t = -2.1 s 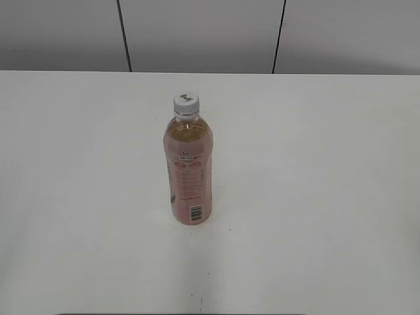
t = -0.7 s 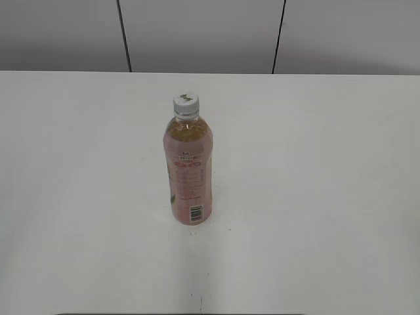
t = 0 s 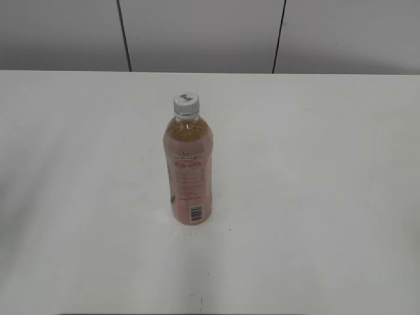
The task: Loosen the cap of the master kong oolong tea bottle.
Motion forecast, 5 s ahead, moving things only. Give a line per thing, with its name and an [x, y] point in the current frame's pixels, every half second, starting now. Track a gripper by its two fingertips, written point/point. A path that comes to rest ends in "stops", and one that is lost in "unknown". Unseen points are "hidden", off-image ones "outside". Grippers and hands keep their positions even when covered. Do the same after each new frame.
robot's left gripper: outside outside/[4, 106] [75, 136]/[95, 144] [102, 179]/[125, 194] [117, 176]/[137, 194] [132, 175]/[150, 198] [162, 157]/[180, 182] [172, 143]/[189, 167] [173, 166]/[189, 188] [199, 144]/[216, 166] [201, 148]/[214, 164]

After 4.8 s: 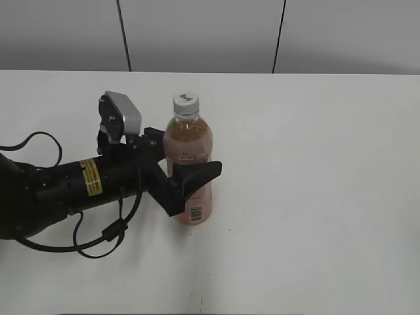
robot's right gripper: outside outside outside [361, 148]/[386, 139] [259, 128]/[285, 111] [192, 105]/[219, 86] [186, 111]/[208, 90] [174, 98]/[209, 93] [170, 102]/[205, 99] [177, 104]/[196, 98] [193, 115]/[190, 97]

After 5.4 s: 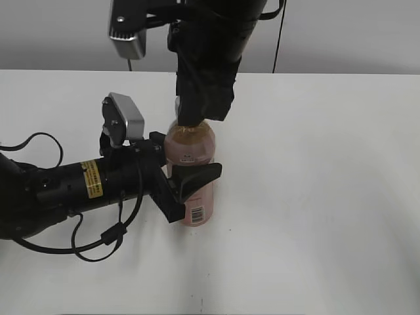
robot's right gripper: [191, 119]/[187, 96] [163, 97]/[197, 81] [166, 101]/[207, 96] [177, 105]/[195, 97] [186, 111]/[183, 94] [178, 120]/[180, 89] [166, 85]/[208, 77] [164, 104]/[204, 101] [179, 108]/[194, 98] [187, 112]/[183, 94] [173, 118]/[185, 87]

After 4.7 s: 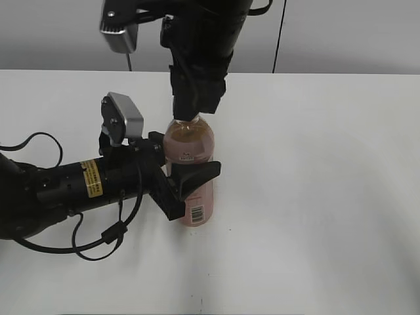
robot's right gripper: [186, 113]/[184, 94] [163, 91]/[198, 73] [170, 105]/[209, 99] [180, 109]/[197, 101] [190, 114]/[186, 97] [178, 125]/[184, 92] [162, 91]/[205, 84] [166, 97]/[202, 94] [175, 111]/[200, 108] [182, 114]/[196, 103] [194, 116]/[187, 98]

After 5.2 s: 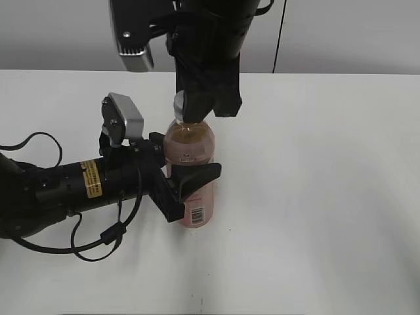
white bottle cap: [186, 102] [209, 60] [328, 127] [329, 197] [319, 211] stops
robot's left gripper: [205, 152]/[216, 169] [205, 153]/[216, 169] [205, 153]/[216, 169] [205, 153]/[216, 169] [205, 153]/[216, 170] [202, 155]/[217, 178] [165, 164]/[180, 186] [94, 130]/[119, 144] [18, 133]/[50, 131] outside outside
robot's right gripper: [194, 116]/[187, 98] [189, 68]/[195, 51] [326, 118]/[344, 113] [321, 211]/[338, 206] [309, 210]/[337, 203] [310, 208]/[340, 200] [312, 209]/[341, 201] [311, 211]/[341, 204] [313, 212]/[343, 205] [345, 186]/[381, 178] outside

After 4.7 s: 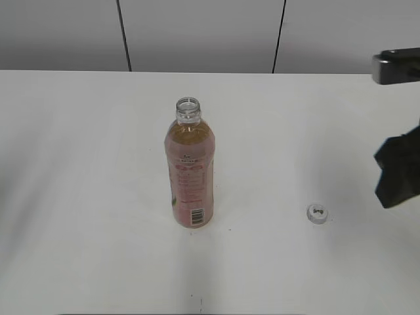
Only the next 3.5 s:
robot's right gripper: [380, 197]/[419, 187] outside outside stops

